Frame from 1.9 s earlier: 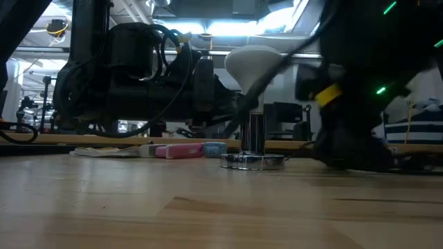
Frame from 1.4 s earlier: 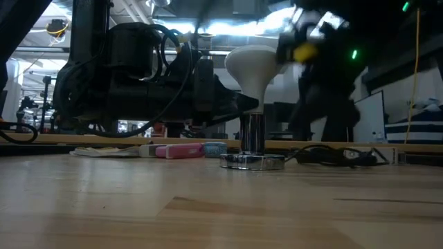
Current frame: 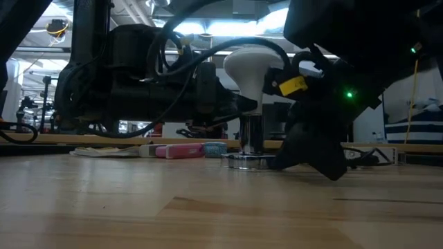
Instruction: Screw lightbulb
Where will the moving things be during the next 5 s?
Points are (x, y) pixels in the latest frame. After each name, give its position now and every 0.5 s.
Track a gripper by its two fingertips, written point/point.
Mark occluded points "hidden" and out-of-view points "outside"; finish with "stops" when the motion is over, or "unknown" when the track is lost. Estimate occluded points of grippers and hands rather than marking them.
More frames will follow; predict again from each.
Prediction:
black power cord with switch and plug: (339, 157) (294, 154) (272, 153) (250, 152) (242, 151) (232, 151) (216, 151) (210, 151) stops
robot's right gripper: (274, 152)/(275, 152) (287, 150)/(287, 150) (287, 135)/(287, 135) (262, 118)/(262, 118) (273, 153)/(273, 153) (279, 145)/(279, 145) (285, 129)/(285, 129) (254, 94)/(254, 94) (234, 138)/(234, 138) (257, 153)/(258, 153) (247, 148)/(247, 148)

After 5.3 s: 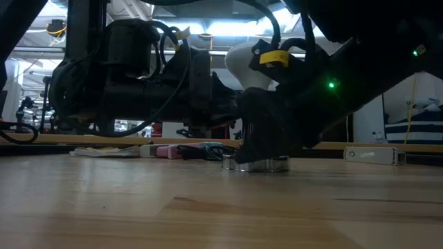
chrome lamp base with socket: (255, 145) (255, 145) (255, 145) (255, 145) (255, 145) (251, 145) (247, 145) stops
black power cord with switch and plug: (210, 151) (201, 152) (193, 152) (185, 152) (185, 152) (183, 153) (175, 153) stops
robot's left gripper: (253, 114)/(258, 109) (253, 115)/(258, 108) (252, 115)/(257, 109) (254, 115)/(258, 109) (253, 121)/(258, 115) (251, 129)/(256, 123) (249, 133)/(253, 124) (222, 97)/(224, 86) (208, 108)/(210, 102) (212, 122)/(221, 107) (211, 126)/(220, 112)
robot's right gripper: (237, 144)/(238, 144) (248, 148)/(248, 148) (264, 152)/(264, 152) (277, 153)/(277, 153) (279, 156)/(279, 156) (279, 157)/(279, 156) (279, 156)/(279, 156) (280, 155)/(280, 155) (281, 154)/(282, 153) (287, 139)/(287, 139) (324, 22)/(325, 22)

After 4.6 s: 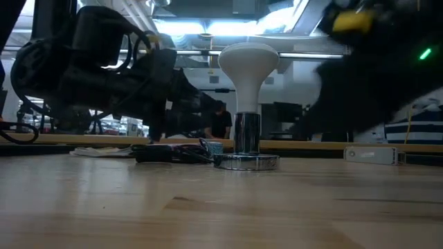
white light bulb: (248, 74) (248, 74) (248, 74) (258, 73) stops
robot's left gripper: (212, 122)/(221, 107) (210, 132)/(219, 117) (218, 132)/(228, 124) (227, 138)/(239, 133) (233, 118)/(244, 108) (247, 103)/(259, 92) (256, 104)/(270, 93) (259, 110)/(270, 103) (259, 110)/(267, 105) (259, 113)/(267, 109) (259, 114)/(267, 111)
robot's right gripper: (291, 119)/(292, 119) (330, 21)/(330, 21) (328, 34)/(328, 34) (314, 47)/(314, 47) (314, 61)/(314, 61) (298, 86)/(298, 86) (285, 116)/(286, 116) (280, 143)/(280, 143) (273, 154)/(273, 153) (285, 156)/(285, 156) (292, 154)/(293, 154)

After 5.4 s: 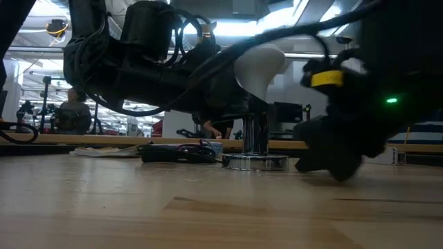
black power cord with switch and plug: (179, 153) (179, 153) (179, 153) (179, 153) (179, 153) (179, 153) (179, 153) (178, 153) (177, 155) (160, 165) (142, 174)
robot's right gripper: (301, 156)/(301, 155) (288, 143)/(288, 143) (275, 152)/(276, 152) (284, 151)/(284, 151) (293, 153)/(293, 152) (290, 144)/(290, 144) (280, 152)/(280, 152) (284, 149)/(284, 149) (285, 149)/(285, 148) (282, 139)/(283, 139) (289, 125)/(290, 125)

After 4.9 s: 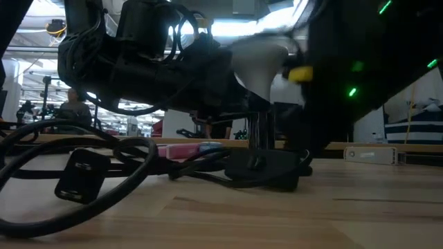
black power cord with switch and plug: (142, 174) (142, 174) (243, 172) (344, 169) (384, 168) stops
robot's left gripper: (260, 116)/(268, 112) (259, 116)/(267, 112) (259, 116)/(267, 112) (259, 116)/(266, 113) (258, 116)/(266, 113) (254, 117)/(263, 115) (254, 118)/(262, 114) (254, 116)/(262, 116) (254, 118)/(262, 116) (253, 116)/(267, 111) (253, 107)/(267, 101)
robot's right gripper: (288, 136)/(288, 136) (256, 110)/(256, 110) (261, 156)/(262, 156) (293, 162)/(293, 162) (289, 152)/(289, 152) stops

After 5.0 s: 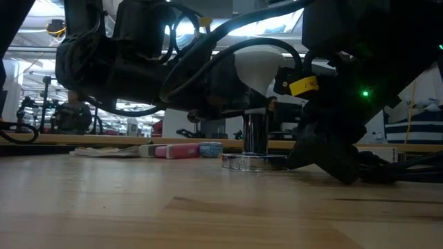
black power cord with switch and plug: (384, 167) (384, 167) (385, 168) (385, 168) (384, 167) (381, 163) (379, 158) (380, 158) (365, 157) (327, 155) (289, 154)
robot's left gripper: (253, 107)/(267, 101) (255, 99)/(267, 93) (257, 98)/(265, 94) (256, 100)/(266, 96) (257, 101)/(266, 96) (258, 100)/(267, 96) (257, 109)/(266, 105) stops
robot's right gripper: (290, 152)/(290, 152) (290, 152)/(290, 151) (294, 147)/(294, 147) (292, 134)/(292, 134) (291, 155)/(291, 154) (280, 143)/(280, 143) (286, 138)/(286, 138) (282, 130)/(282, 130) (295, 154)/(295, 154) (285, 150)/(285, 149) (295, 139)/(295, 139)

